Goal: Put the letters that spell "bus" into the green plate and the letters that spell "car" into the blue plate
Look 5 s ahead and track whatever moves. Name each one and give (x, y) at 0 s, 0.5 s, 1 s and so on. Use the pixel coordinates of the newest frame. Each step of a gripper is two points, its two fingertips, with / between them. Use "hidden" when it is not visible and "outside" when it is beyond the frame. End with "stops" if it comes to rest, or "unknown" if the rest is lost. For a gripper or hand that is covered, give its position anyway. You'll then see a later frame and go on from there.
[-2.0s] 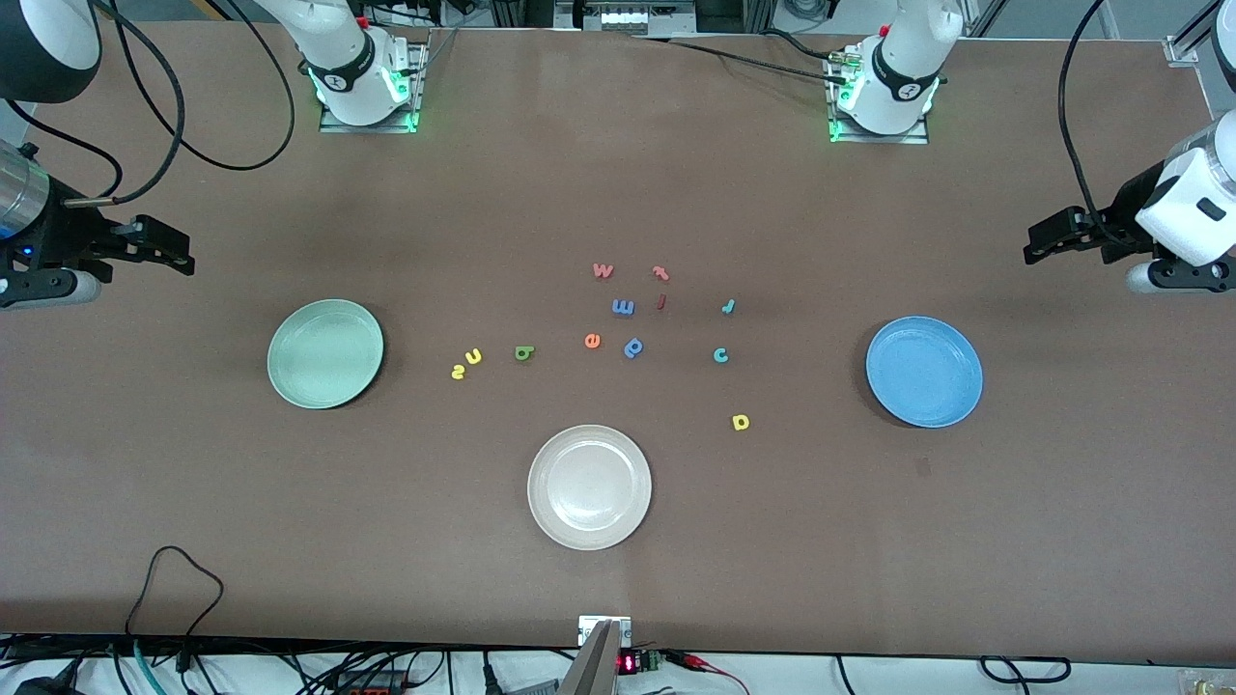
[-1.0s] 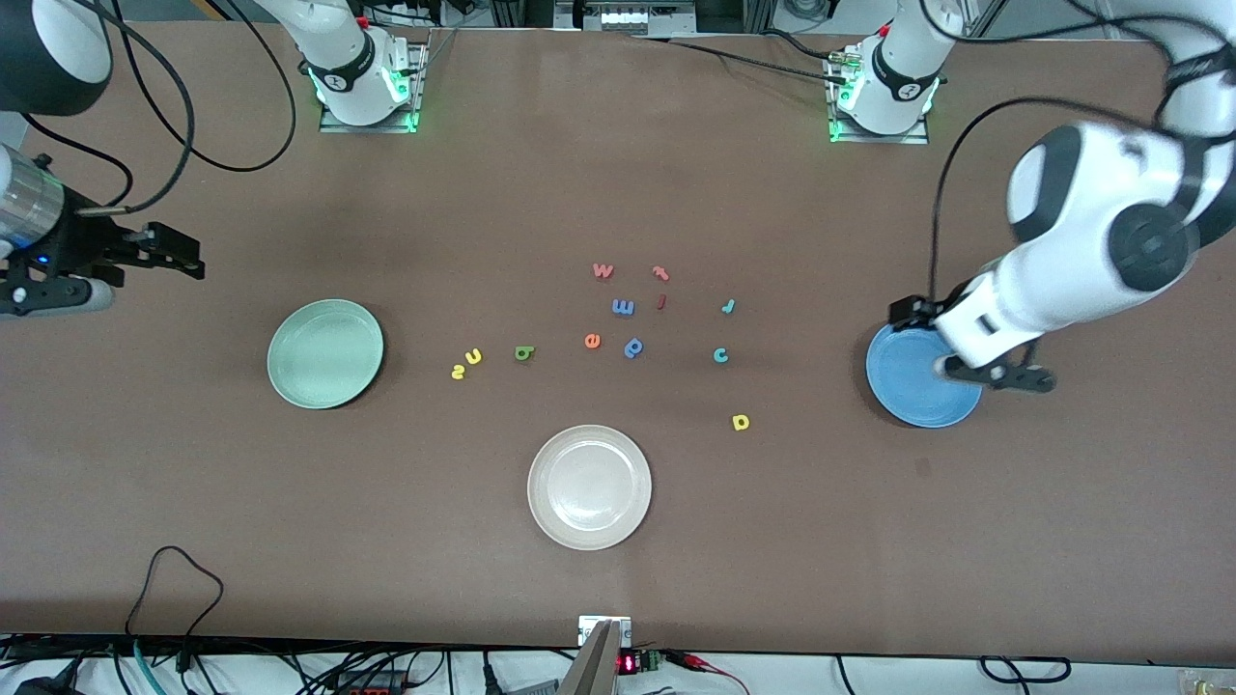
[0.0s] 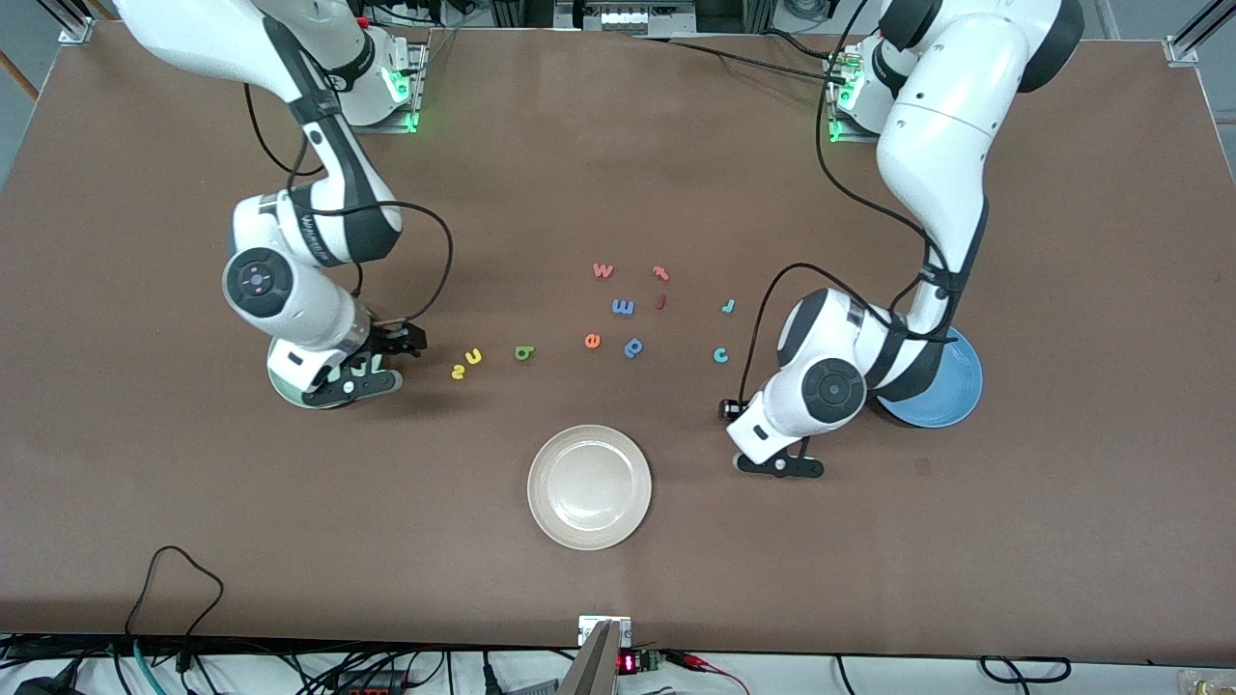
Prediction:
yellow letter s: (458, 371) (458, 371) (458, 371) (458, 371) (457, 373) hidden hidden hidden (336, 346) stops
robot's left gripper: (731, 416)/(771, 419) (724, 418)/(758, 421) (732, 422)/(753, 423) (743, 428)/(758, 429) (856, 401)/(873, 402) (887, 367)/(902, 369) (886, 359)/(904, 362) (859, 358)/(906, 368) (761, 345)/(796, 352) (724, 346)/(756, 352) (717, 360)/(751, 363)
robot's right gripper: (361, 363)/(414, 352) (410, 364)/(449, 361) (431, 365)/(467, 366) (436, 369)/(470, 370) (441, 370)/(466, 371) (451, 372)/(462, 373) (403, 370)/(415, 370) (309, 345)/(322, 344) (308, 342)/(352, 336) (395, 346)/(444, 331) (432, 359)/(462, 345)

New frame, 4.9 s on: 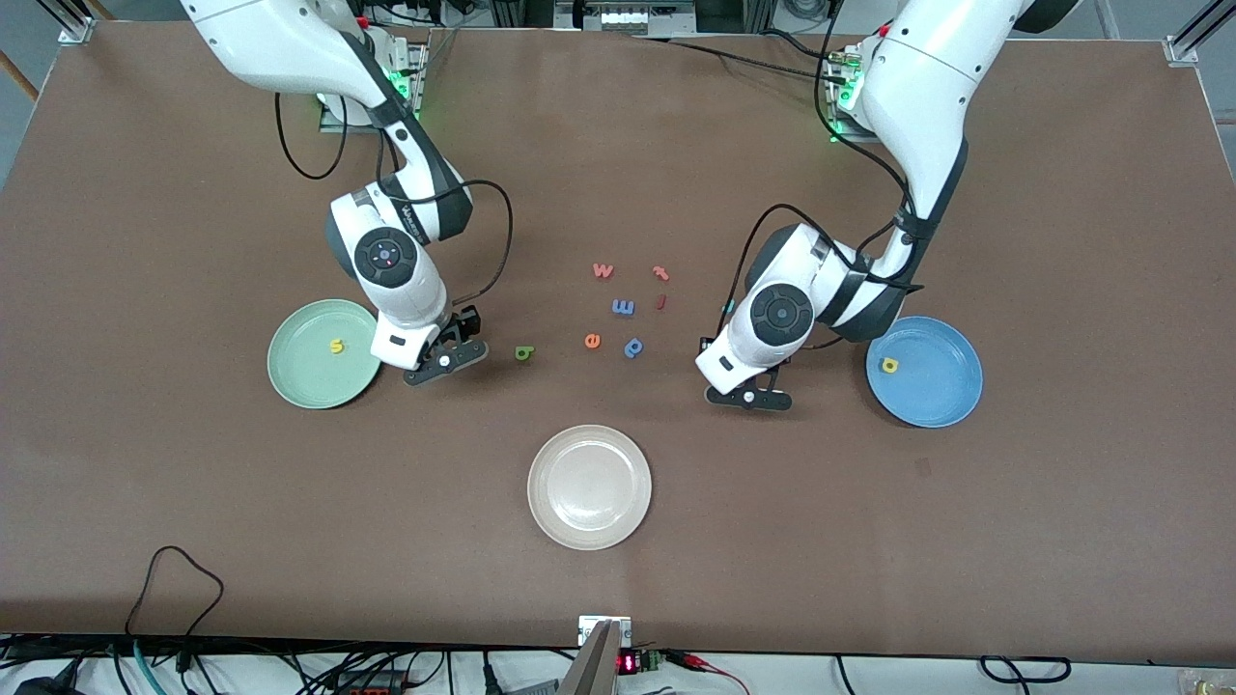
robot's left gripper: (718, 359)/(752, 362) (704, 358)/(738, 362) (701, 354)/(734, 358) (706, 355)/(731, 358) (714, 356)/(727, 357) (773, 355)/(788, 355) (878, 358)/(893, 358) (901, 359)/(915, 358) (923, 367)/(938, 366) (872, 343)/(920, 347) (755, 301)/(800, 320)
robot's right gripper: (430, 357)/(462, 343) (443, 361)/(470, 348) (455, 359)/(468, 353) (457, 367)/(462, 365) (360, 365)/(366, 364) (329, 345)/(342, 342) (344, 350)/(392, 341) (452, 342)/(501, 337) (488, 349)/(534, 349) (507, 348)/(543, 348) (511, 347)/(539, 347)

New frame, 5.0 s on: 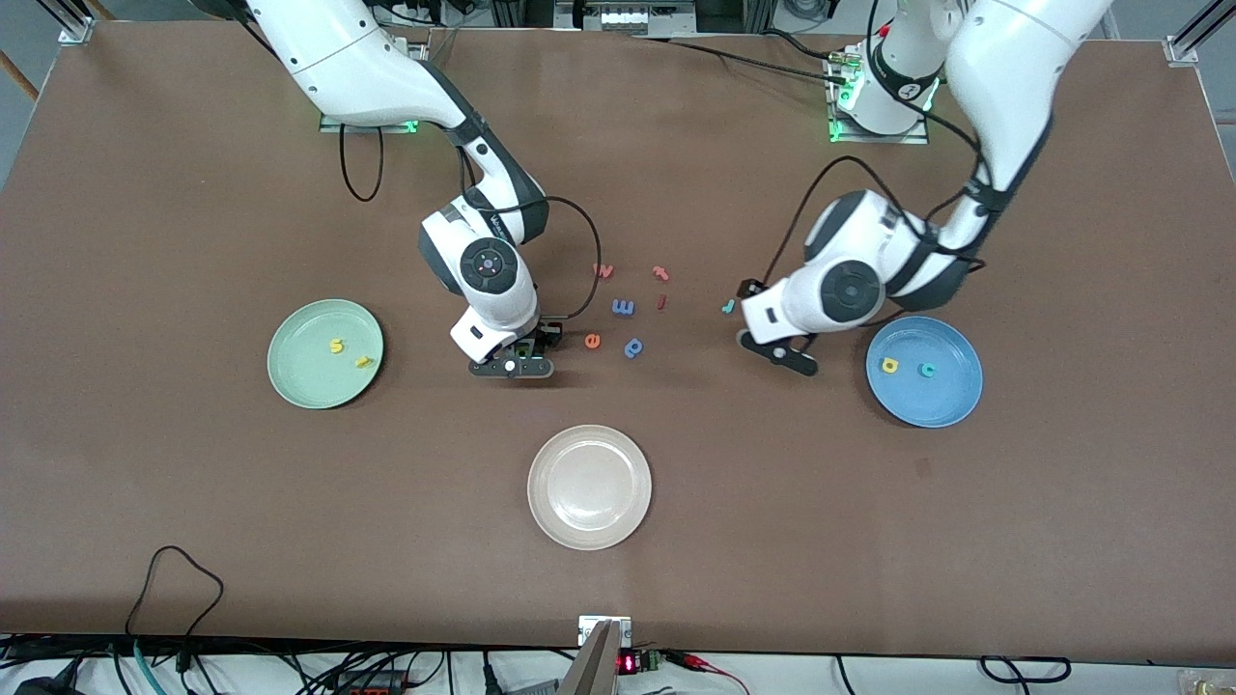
teal letter r: (728, 305) hidden hidden hidden hidden hidden hidden hidden hidden hidden (908, 353)
robot's left gripper: (752, 300)/(796, 319) (714, 291)/(751, 307) (719, 299)/(747, 309) (721, 302)/(743, 310) (726, 304)/(739, 309) (726, 304)/(733, 306) (800, 317)/(809, 319) (936, 334)/(944, 335) (916, 336)/(924, 337) (908, 347)/(921, 349) (922, 365)/(974, 371)
robot's right gripper: (511, 347)/(539, 347) (517, 347)/(536, 347) (475, 358)/(494, 356) (337, 353)/(358, 350) (282, 346)/(314, 341) (222, 357)/(284, 348) (151, 298)/(230, 287) (122, 284)/(201, 276) (108, 283)/(187, 277) stops

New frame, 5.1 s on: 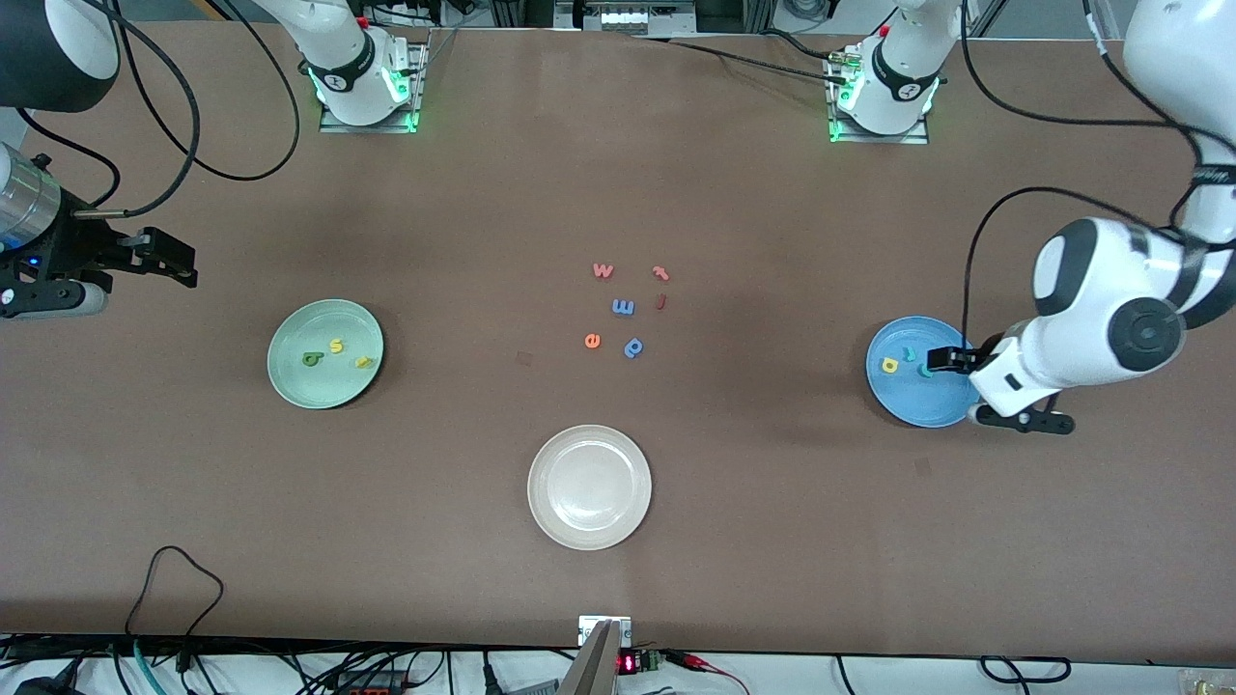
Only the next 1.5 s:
robot's left gripper: (933, 366)/(989, 372) (984, 375)/(1051, 379) (1047, 378)/(1121, 371) (1067, 319)/(1146, 310)

